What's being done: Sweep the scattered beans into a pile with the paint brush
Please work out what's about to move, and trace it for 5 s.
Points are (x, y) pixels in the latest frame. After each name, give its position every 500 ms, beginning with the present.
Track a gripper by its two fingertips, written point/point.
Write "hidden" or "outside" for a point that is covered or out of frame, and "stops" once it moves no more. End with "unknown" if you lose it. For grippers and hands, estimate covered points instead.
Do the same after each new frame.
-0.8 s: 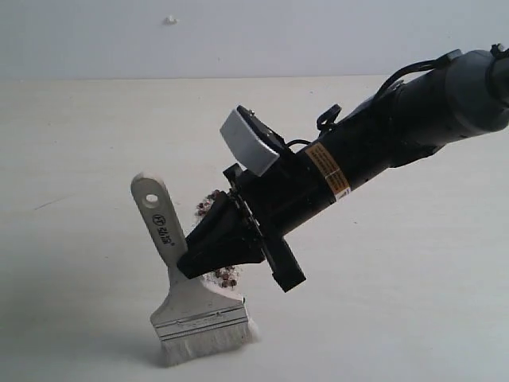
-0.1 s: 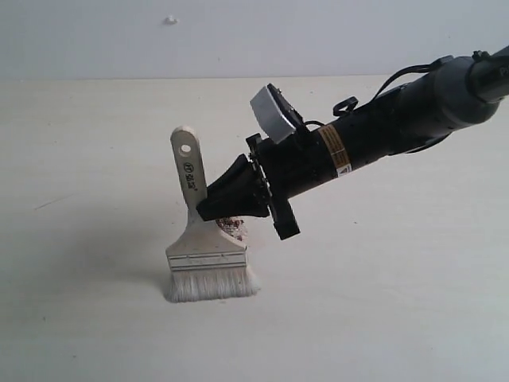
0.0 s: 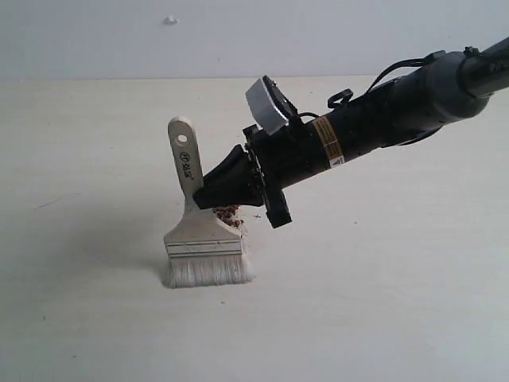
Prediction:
white paint brush: (202, 224) (197, 195) (222, 94) (264, 134) (306, 175) (335, 219) (323, 256) (333, 256) (345, 253) stops
robot's right gripper: (195, 202)/(195, 195) (188, 173)/(188, 168) (220, 33)/(226, 33) outside (428, 50)/(436, 45) (306, 144)/(312, 146) (311, 210)/(316, 214) (325, 203)/(330, 206) (324, 190)/(346, 199) (442, 96)/(443, 96) outside

